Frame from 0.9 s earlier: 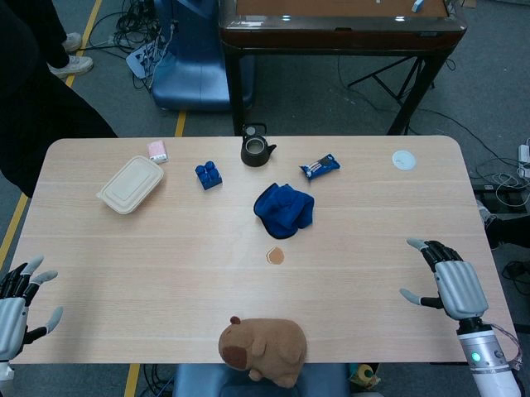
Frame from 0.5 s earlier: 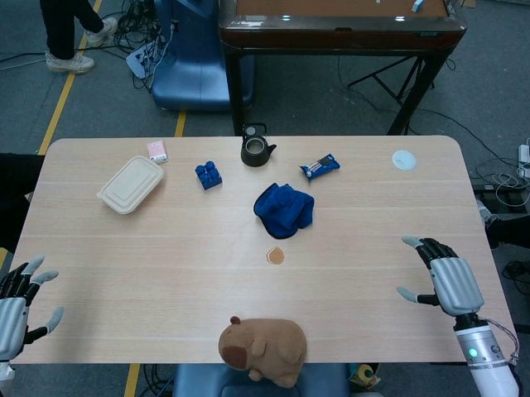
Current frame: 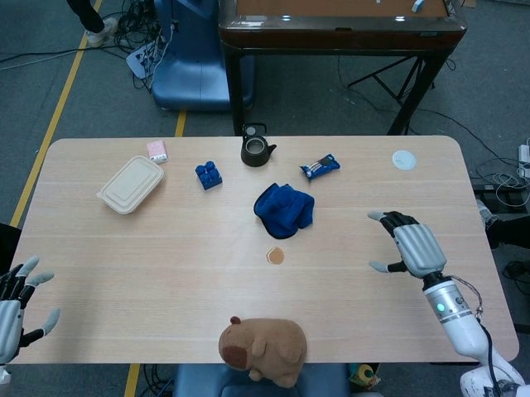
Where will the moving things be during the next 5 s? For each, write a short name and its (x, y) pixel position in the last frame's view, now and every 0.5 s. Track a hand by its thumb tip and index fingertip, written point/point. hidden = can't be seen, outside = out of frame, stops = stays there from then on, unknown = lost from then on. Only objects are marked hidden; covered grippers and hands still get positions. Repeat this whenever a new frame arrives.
blue cloth: (284, 210) (284, 210) (284, 210) (284, 210) (280, 213) (264, 219) (269, 240) (267, 260) (274, 261) (287, 245) (290, 240)
left robot hand: (58, 310)/(53, 275) (51, 313)/(44, 278) (44, 313)/(37, 279) (33, 315)/(25, 281) (33, 315)/(24, 281) (34, 315)/(25, 281) (35, 315)/(26, 280) (34, 316)/(25, 282) stops
right robot hand: (370, 263)/(368, 214) (333, 228)/(330, 186) (303, 217)/(300, 176) (291, 208)/(291, 182) (285, 204)/(282, 191) (272, 210)/(268, 195) (278, 230)/(272, 215) (271, 253)/(264, 239) (280, 248)/(273, 237) (296, 231)/(291, 220) (298, 228)/(293, 217)

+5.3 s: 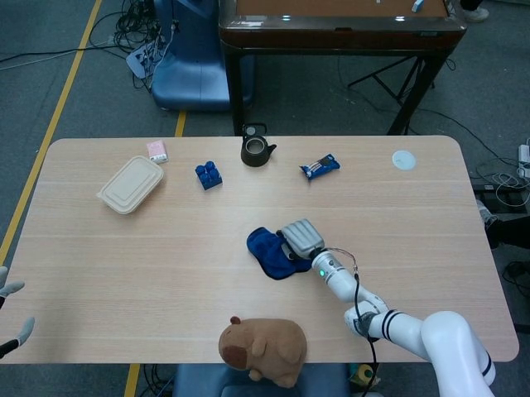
blue cloth: (278, 252) (260, 272) (281, 243) (295, 219) (271, 240) (247, 264) (267, 247) (288, 224) (292, 202) stops
right robot hand: (283, 245)/(277, 234) (264, 262)/(256, 251) (287, 231)/(281, 218) (302, 212)/(298, 198) (273, 250)/(268, 237) (253, 274)/(246, 261) (271, 251)/(266, 238) (292, 220)/(289, 207) (296, 197)/(294, 175) (297, 216)/(292, 170) (332, 219)/(329, 168)

